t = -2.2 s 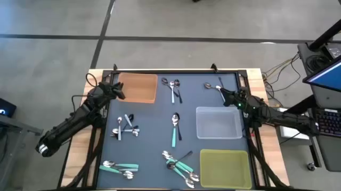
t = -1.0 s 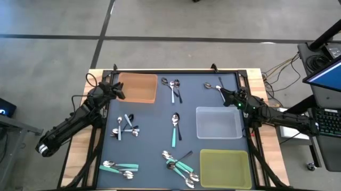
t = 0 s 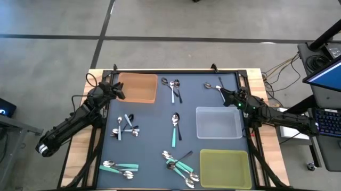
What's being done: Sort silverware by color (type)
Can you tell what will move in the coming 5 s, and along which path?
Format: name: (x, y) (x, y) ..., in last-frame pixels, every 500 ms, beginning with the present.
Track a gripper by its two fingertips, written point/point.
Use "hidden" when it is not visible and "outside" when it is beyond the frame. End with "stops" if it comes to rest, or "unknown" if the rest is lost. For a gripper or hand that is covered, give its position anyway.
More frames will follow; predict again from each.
light blue handled spoon: (222, 94) (222, 94) (222, 94) (222, 94) (222, 94) (222, 94) (222, 94) (222, 94) (220, 95) (218, 95) (213, 101)
robot's right gripper: (219, 90)/(220, 90) (219, 90)/(220, 90) (219, 90)/(220, 90) (219, 90)/(220, 90) (216, 94)/(217, 93) (225, 95)/(227, 95) (220, 96)/(223, 95) (221, 98)/(225, 97) (222, 101)/(225, 101) (219, 100)/(220, 100) (215, 110)/(215, 110)

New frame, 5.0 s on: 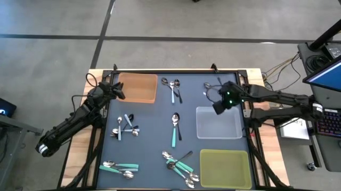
light blue handled spoon: (213, 99) (215, 117) (214, 119) stops
black spoon: (216, 89) (216, 89) (216, 89) (216, 89) (216, 89) (216, 89) (215, 96) (218, 128) (223, 158) (222, 166) (220, 168)
robot's right gripper: (215, 109)/(215, 108) (220, 121)/(221, 118) (216, 102)/(219, 99) (219, 92)/(222, 90) (213, 89)/(215, 87) (214, 88)/(214, 88) (210, 90)/(210, 90) (214, 127)/(214, 127) (223, 165)/(223, 164) (223, 167)/(224, 166) (214, 131)/(215, 130)

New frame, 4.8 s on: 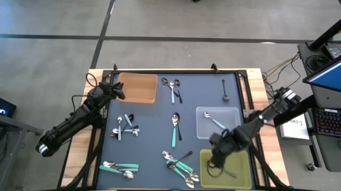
black spoon: (225, 92) (225, 92) (225, 92) (224, 92) (224, 91) (220, 91) (212, 110) (219, 151) (225, 159) (228, 159) (228, 159)
robot's right gripper: (217, 153)/(218, 152) (221, 98)/(223, 97) (227, 90)/(232, 89) (224, 93)/(228, 92) (225, 95)/(225, 95) (221, 89)/(221, 89) (210, 113)/(210, 113) (223, 158)/(223, 158) (230, 169)/(231, 166) (224, 168)/(225, 166) (208, 149)/(209, 148)

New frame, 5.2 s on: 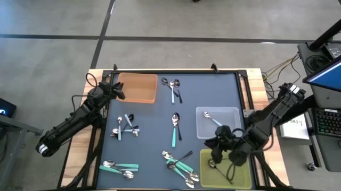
robot's left gripper: (121, 83)/(123, 83) (130, 93)/(131, 93) (131, 94)/(132, 95) (137, 107)/(138, 108) (128, 119)/(130, 121) (119, 122)/(121, 124) (131, 125)/(133, 127) (129, 123)/(134, 126) (131, 124)/(136, 126) (128, 126)/(134, 127) (134, 126)/(135, 126)
robot's right gripper: (204, 142)/(205, 141) (198, 126)/(200, 125) (198, 124)/(199, 123) (198, 124)/(199, 123) (198, 126)/(200, 124) (198, 126)/(200, 124) (198, 127)/(200, 124) (198, 128)/(200, 124) (199, 128)/(201, 124) stops

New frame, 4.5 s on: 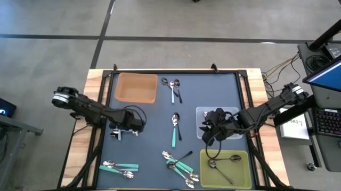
light blue handled spoon: (131, 125) (136, 124) (144, 121) (159, 115) (173, 109) (181, 106) (183, 105) (194, 111) (206, 118) (207, 123) (208, 124)
robot's left gripper: (128, 126)/(134, 127) (134, 126)/(135, 126) (148, 125)/(149, 125) (174, 114)/(174, 114) (177, 112)/(177, 113) (182, 110)/(182, 110) (184, 109)/(184, 109) (182, 109)/(183, 110) (176, 112)/(177, 114) (170, 115)/(172, 117) (174, 126)/(176, 127)
robot's right gripper: (200, 127)/(202, 124) (201, 127)/(203, 123) (200, 122)/(203, 119) (189, 109)/(193, 108) (184, 101)/(187, 100) (181, 101)/(184, 100) (183, 100)/(183, 100) (197, 99)/(197, 98) (212, 114)/(213, 114) (210, 117)/(215, 113) (213, 117)/(216, 112)

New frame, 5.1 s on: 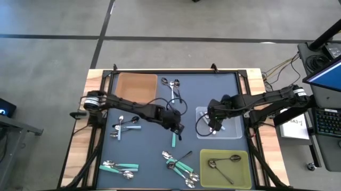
green handled spoon: (174, 130) (174, 130) (172, 131) (172, 131) (171, 131) (169, 118) (156, 99) (134, 86) (137, 89) (139, 91) (139, 92)
robot's left gripper: (175, 126)/(178, 127) (173, 126)/(176, 128) (173, 128)/(175, 130) (169, 129)/(171, 131) (168, 134)/(170, 135) (170, 123)/(170, 124) (150, 93)/(151, 94) (134, 83)/(136, 84) (134, 81)/(136, 83) (144, 90)/(147, 94) (141, 117)/(144, 121)
robot's right gripper: (213, 116)/(216, 111) (213, 115)/(216, 110) (213, 115)/(215, 110) (213, 115)/(215, 109) (213, 115)/(215, 109) (213, 115)/(215, 109) (212, 114)/(215, 109) (207, 111)/(211, 106) stops

